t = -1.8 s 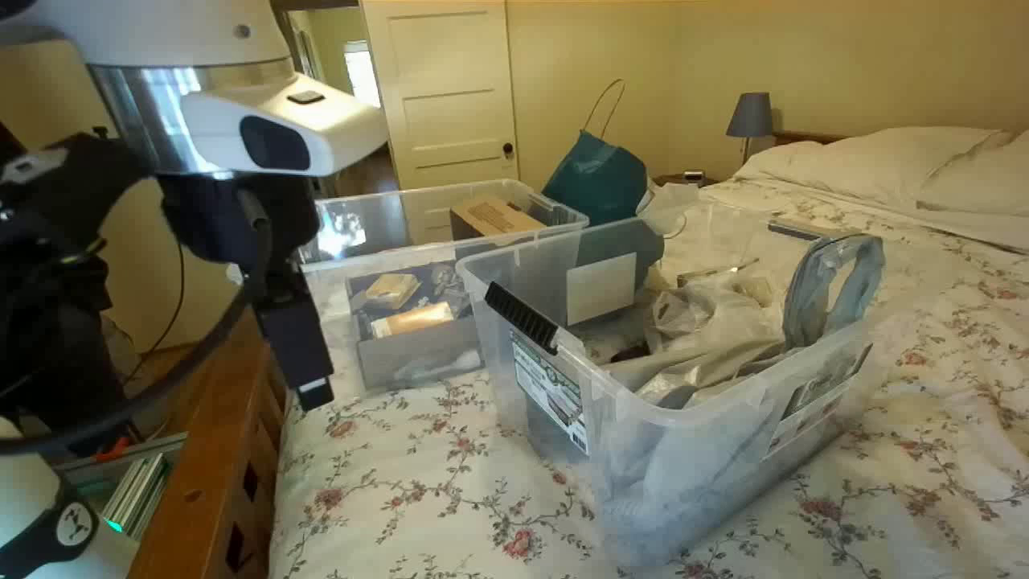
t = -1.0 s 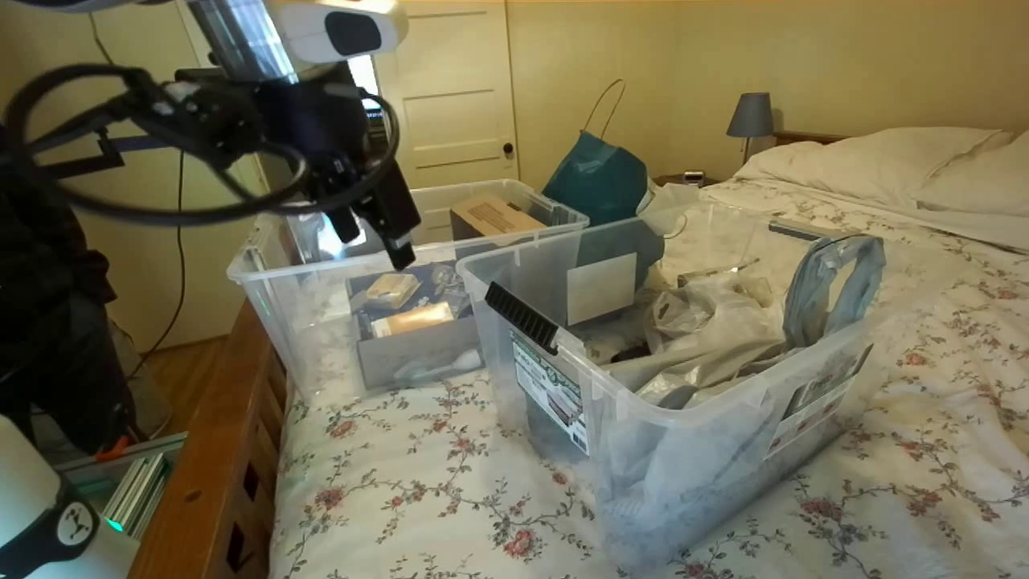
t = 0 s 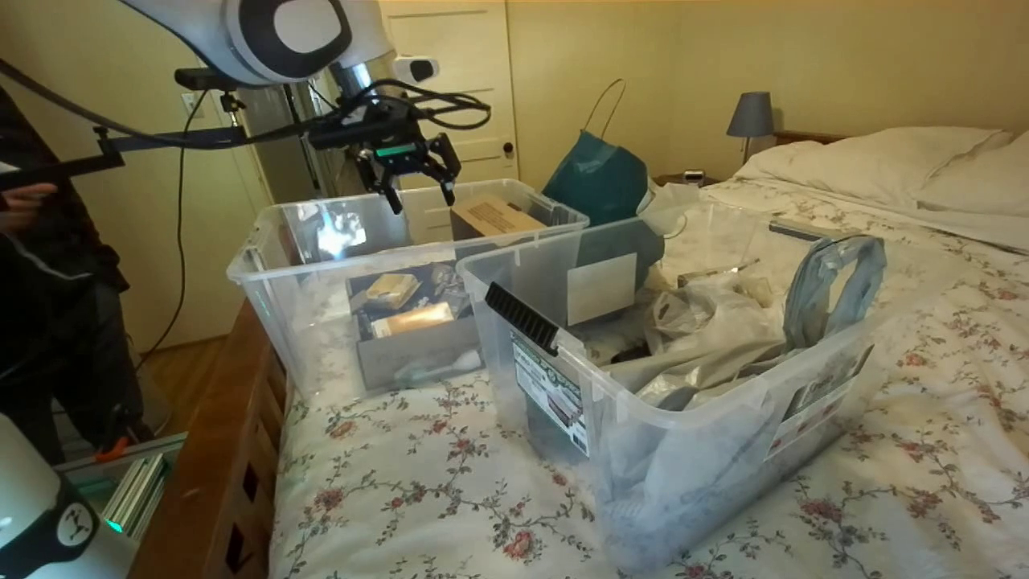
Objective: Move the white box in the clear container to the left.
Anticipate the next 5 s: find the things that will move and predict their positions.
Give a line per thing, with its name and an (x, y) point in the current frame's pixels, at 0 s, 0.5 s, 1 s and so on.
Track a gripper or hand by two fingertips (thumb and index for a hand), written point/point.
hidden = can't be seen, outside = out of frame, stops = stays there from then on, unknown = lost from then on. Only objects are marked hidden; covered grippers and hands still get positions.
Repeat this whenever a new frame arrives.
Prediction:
human hand: (53, 187)/(40, 203) outside outside outside outside (19, 261)/(15, 273) outside outside outside outside outside
gripper: (450, 203)/(401, 211) (460, 212)/(413, 218) (477, 246)/(434, 244) (498, 260)/(455, 264) (497, 266)/(456, 274) (502, 275)/(461, 281) (508, 279)/(467, 284) (502, 287)/(473, 290) (494, 282)/(487, 283) (481, 265)/(480, 265) (490, 270)/(476, 270)

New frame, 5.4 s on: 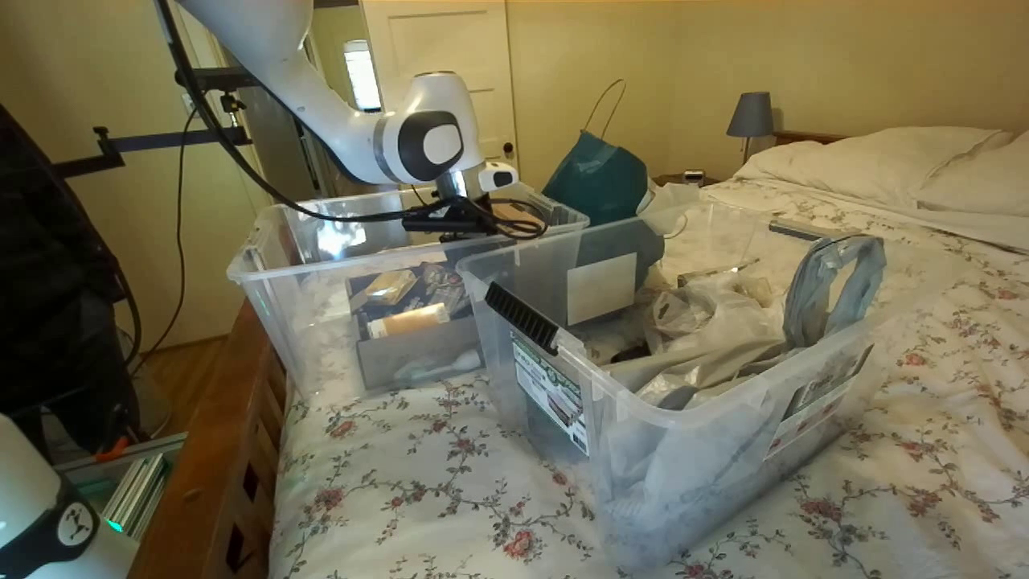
gripper: (504, 285)/(474, 283) (495, 301)/(463, 296) (479, 299)/(468, 297) (458, 274)/(456, 274) (439, 254)/(436, 253) (392, 245)/(390, 244) (398, 246)/(396, 245) (407, 239)/(405, 238) (414, 250)/(412, 248) (413, 269)/(404, 261) (440, 257)/(413, 237)

